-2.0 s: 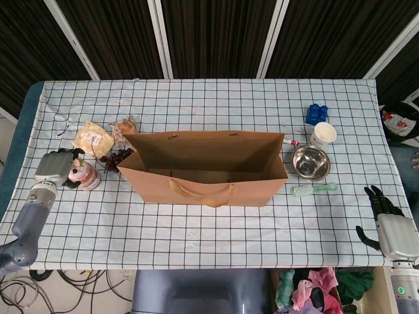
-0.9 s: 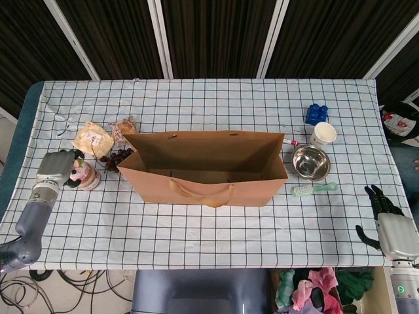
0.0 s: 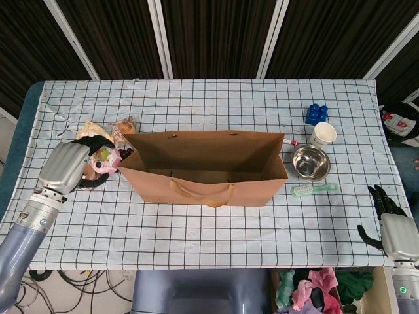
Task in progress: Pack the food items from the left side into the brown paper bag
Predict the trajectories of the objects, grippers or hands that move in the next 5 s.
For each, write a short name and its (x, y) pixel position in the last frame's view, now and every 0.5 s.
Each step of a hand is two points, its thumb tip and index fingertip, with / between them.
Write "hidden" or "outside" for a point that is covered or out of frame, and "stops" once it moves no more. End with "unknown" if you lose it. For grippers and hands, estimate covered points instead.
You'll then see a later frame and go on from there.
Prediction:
pink toy cake: (105, 160) (120, 145) (160, 158) hidden (204, 181) (212, 180) stops
clear snack jar with red and white label: (84, 176) (84, 176) (84, 176) (84, 176) (84, 176) (84, 176) (84, 176) (83, 175) (81, 174) (100, 165) (111, 148)
left robot hand: (108, 175)/(115, 147) (122, 164)/(128, 130) (159, 175)/(170, 144) (174, 183)/(189, 140) (155, 176)/(169, 123) (78, 180)/(83, 127) (67, 185)/(69, 140) (76, 189)/(79, 152) (80, 187)/(85, 159) (103, 180)/(106, 148) (117, 169)/(116, 127)

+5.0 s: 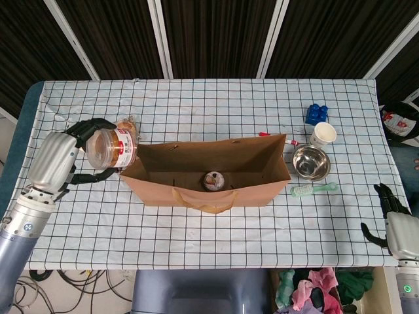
clear snack jar with red and white label: (111, 148) (151, 148) (179, 158) (182, 173) (177, 179) stops
left robot hand: (117, 169)/(116, 127) (152, 171)/(158, 127) (179, 176)/(190, 139) (172, 183)/(185, 130) (137, 165)/(148, 108) (93, 145)/(92, 93) (93, 158)/(93, 113) (114, 171)/(117, 133) (122, 177)/(127, 146) (121, 175)/(125, 148) (116, 166)/(118, 147)

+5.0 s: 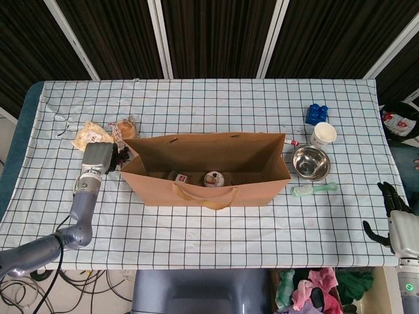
bunch of dark red grapes: (113, 157) (110, 148) (104, 138) (145, 157) (190, 176) (202, 183) (198, 179) stops
left robot hand: (116, 166)/(118, 147) (113, 159)/(117, 139) (101, 155)/(108, 133) (138, 168)/(148, 146) (175, 173)/(187, 141) (138, 147)/(139, 97) (96, 131)/(86, 84) (90, 149)/(84, 108) (92, 156)/(90, 120) (99, 159)/(99, 124) (99, 159)/(100, 128)

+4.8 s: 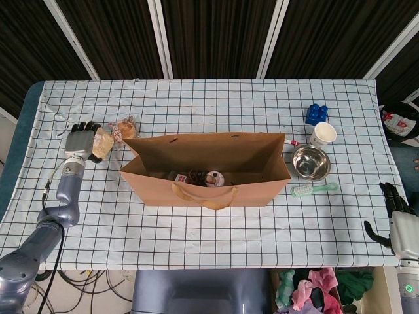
pale wrapped bread: (93, 140) (92, 142) (91, 135) (101, 129) (117, 123) (138, 131) (182, 156) (189, 152) (178, 164) (168, 169) (168, 169)
left robot hand: (101, 160)/(101, 126) (96, 158)/(98, 133) (94, 146)/(95, 123) (102, 138)/(102, 114) (114, 136)/(115, 105) (134, 146)/(137, 112) (172, 168)/(184, 137) (179, 159)/(194, 129) (158, 149)/(171, 100) (111, 118)/(110, 69) (98, 126)/(99, 83)

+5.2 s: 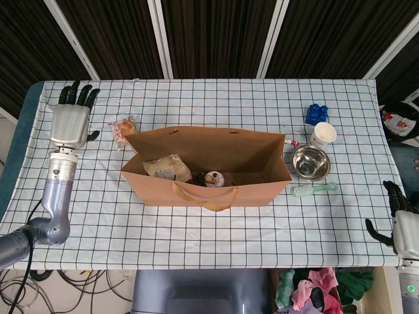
golden bun in clear wrapper: (124, 131) (124, 131) (124, 131) (124, 131) (125, 132) (127, 135) (128, 134) (126, 120) (128, 100) (125, 95) (165, 132)
left robot hand: (99, 132)/(99, 90) (116, 141)/(117, 100) (121, 141)/(120, 103) (129, 148)/(128, 113) (126, 154)/(126, 120) (126, 154)/(126, 120) (123, 147)/(125, 122) (120, 133)/(122, 109) (121, 121)/(125, 86) (117, 127)/(121, 76) (148, 155)/(164, 108)

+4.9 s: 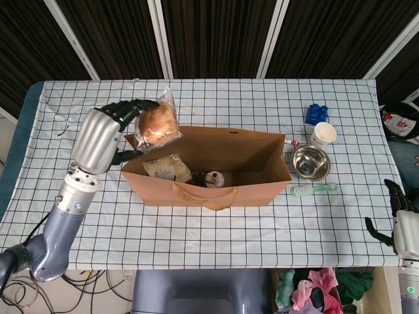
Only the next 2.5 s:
golden bun in clear wrapper: (158, 124) (196, 164) (229, 181) (241, 181) stops
left robot hand: (143, 152)/(159, 105) (166, 168)/(183, 120) (153, 160)/(164, 110) (112, 168)/(115, 120) (69, 197)/(63, 153) (43, 215)/(33, 173)
right robot hand: (367, 218)/(385, 180) (367, 217)/(386, 179) (368, 217)/(387, 179) (366, 217)/(384, 179) (364, 217)/(378, 178) (362, 217)/(375, 177)

